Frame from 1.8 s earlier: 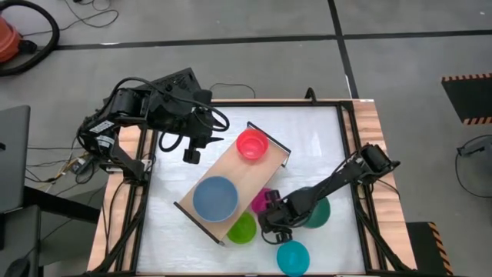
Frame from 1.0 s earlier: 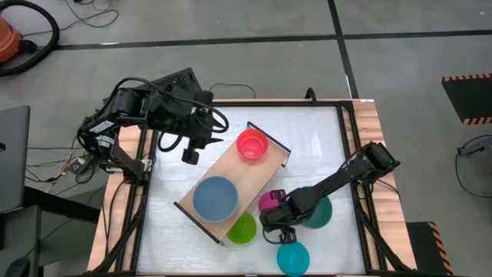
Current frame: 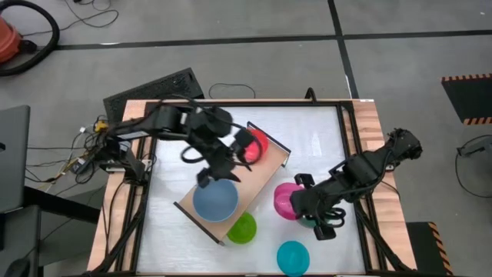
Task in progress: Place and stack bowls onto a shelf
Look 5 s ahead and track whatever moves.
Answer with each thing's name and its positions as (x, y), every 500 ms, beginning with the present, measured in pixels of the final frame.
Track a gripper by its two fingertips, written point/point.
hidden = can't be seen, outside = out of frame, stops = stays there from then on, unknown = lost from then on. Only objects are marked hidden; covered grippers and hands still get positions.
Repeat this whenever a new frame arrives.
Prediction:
magenta translucent bowl: (291, 201) (292, 205) (294, 209) (295, 211) (295, 212) (295, 212) (297, 202) (297, 197) (277, 170) (257, 144) (252, 141)
robot's left gripper: (251, 173)/(242, 182) (273, 195)/(261, 202) (280, 207)/(268, 212) (282, 213)/(273, 216) (277, 214)/(276, 214) (279, 211)/(279, 211) (280, 202)/(280, 202) (280, 200)/(280, 200) (260, 148)/(260, 148) (245, 146)/(245, 146) (243, 151)/(243, 151)
robot's right gripper: (298, 220)/(297, 218) (299, 223)/(299, 221) (302, 227)/(302, 225) (309, 234)/(309, 233) (310, 235)/(309, 233) (313, 239)/(305, 228) (320, 231)/(309, 216) (324, 205)/(314, 194) (343, 173)/(338, 163) (353, 161)/(349, 150) (353, 161)/(349, 149)

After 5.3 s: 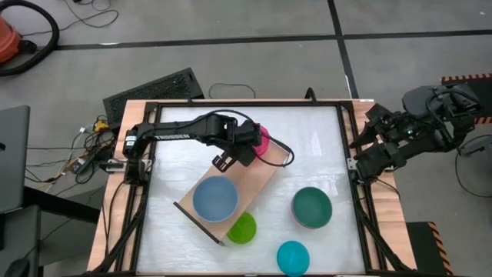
cyan translucent bowl: (293, 259) (293, 259) (293, 259) (293, 259) (293, 259) (293, 261) (292, 264) (299, 234) (298, 176) (292, 147) (287, 144)
robot's left gripper: (243, 152)/(243, 152) (244, 145)/(239, 149) (240, 117)/(237, 126) (213, 114)/(212, 127) (213, 116)/(211, 128) (212, 116)/(211, 129) (211, 115)/(210, 127) (212, 126)/(209, 137) (227, 137)/(222, 146) (265, 150)/(258, 154) (277, 147)/(270, 151)
robot's right gripper: (353, 161)/(349, 149) (353, 161)/(348, 149) (327, 183)/(326, 171) (309, 257)/(308, 242) (303, 273)/(313, 264) (302, 268)/(314, 261) (306, 262)/(310, 260) (314, 240)/(315, 239) (313, 160)/(314, 160) (298, 141)/(299, 140) (296, 141)/(297, 141)

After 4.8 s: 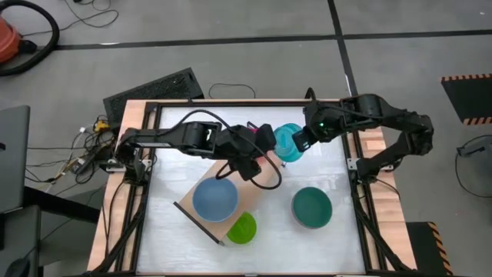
cyan translucent bowl: (288, 142) (286, 147) (284, 151) (282, 153) (281, 147) (278, 134) (263, 128) (256, 135) (254, 140) stops
robot's left gripper: (274, 148)/(267, 152) (274, 152)/(267, 154) (270, 152)/(265, 153) (267, 154)/(266, 154) (266, 147)/(266, 147) (264, 138)/(264, 138) (248, 137)/(248, 137) (244, 144)/(244, 144) (240, 149)/(240, 149) (241, 146)/(239, 148) (239, 125)/(235, 131)
robot's right gripper: (298, 138)/(299, 138) (294, 145)/(295, 144) (293, 146)/(294, 145) (291, 148)/(292, 147) (288, 148)/(292, 141) (285, 132)/(290, 120) (298, 123)/(302, 110) (303, 119)/(308, 107) (304, 120)/(308, 108) (305, 121)/(309, 109) (292, 158)/(296, 144)

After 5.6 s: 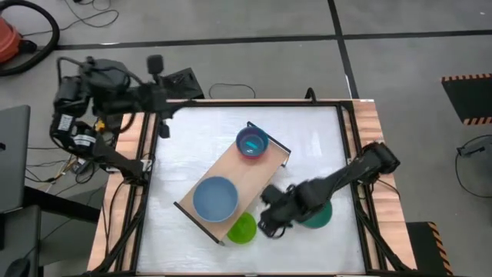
lime green translucent bowl: (241, 228) (240, 227) (240, 226) (243, 225) (251, 224) (282, 233) (291, 230) (293, 223) (285, 217) (288, 222) (288, 217)
robot's left gripper: (195, 89)/(196, 99) (183, 88)/(185, 97) (181, 98)/(182, 107) (180, 99)/(181, 108) (181, 100)/(181, 109) (200, 148)/(197, 156) (234, 179)/(229, 185) (254, 207)/(247, 212) (265, 213)/(259, 216) (276, 218)/(269, 219) (270, 218)/(269, 218)
robot's right gripper: (266, 219)/(275, 209) (257, 256)/(258, 240) (251, 256)/(250, 243) (247, 247)/(245, 234) (256, 238)/(255, 236) (281, 256)/(281, 254) (293, 240)/(294, 239) (294, 242)/(294, 241) (291, 239)/(290, 237) (294, 242)/(293, 241) (294, 242)/(293, 240)

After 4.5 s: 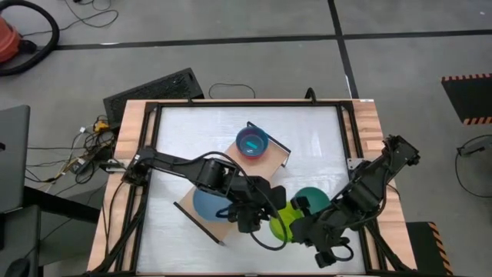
lime green translucent bowl: (288, 222) (288, 217) (287, 213) (284, 201) (269, 155) (236, 88) (248, 86) (251, 117) (252, 140) stops
robot's left gripper: (276, 218)/(269, 219) (270, 218)/(269, 218) (271, 214)/(271, 214) (270, 210)/(270, 210) (257, 167)/(257, 167) (230, 104)/(230, 104) (249, 105)/(249, 105) (247, 149)/(247, 149) (243, 153)/(243, 153) (243, 149)/(242, 149) (240, 149)/(240, 149)
robot's right gripper: (294, 242)/(293, 241) (294, 242)/(293, 240) (291, 242)/(286, 228) (306, 242)/(300, 224) (331, 213)/(329, 195) (328, 192)/(331, 174) (329, 187)/(331, 168) stops

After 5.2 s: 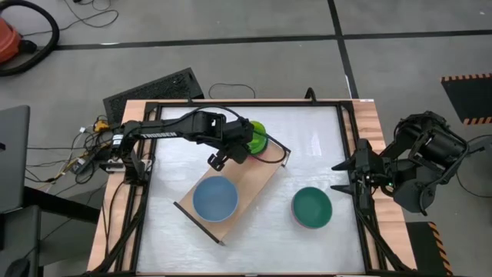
dark green bowl: (312, 207) (312, 207) (312, 207) (312, 207) (312, 207) (312, 207) (312, 207) (312, 208) (308, 204) (306, 189) (304, 182)
robot's left gripper: (240, 149)/(240, 149) (241, 147)/(239, 150) (246, 141)/(243, 145) (248, 146)/(248, 146) (241, 122)/(241, 122) (228, 128)/(227, 133) (227, 121)/(226, 131) (226, 120)/(225, 130) (237, 144)/(233, 153) (269, 160)/(263, 166) (271, 172)/(264, 177)
robot's right gripper: (332, 187)/(333, 167) (332, 186)/(333, 168) (332, 187)/(333, 168) (331, 186)/(333, 168) (322, 191)/(330, 179) (323, 193)/(334, 186) (321, 200)/(330, 193) (323, 198)/(325, 197) (320, 194)/(322, 193) (319, 174)/(320, 173) (308, 171)/(309, 170)

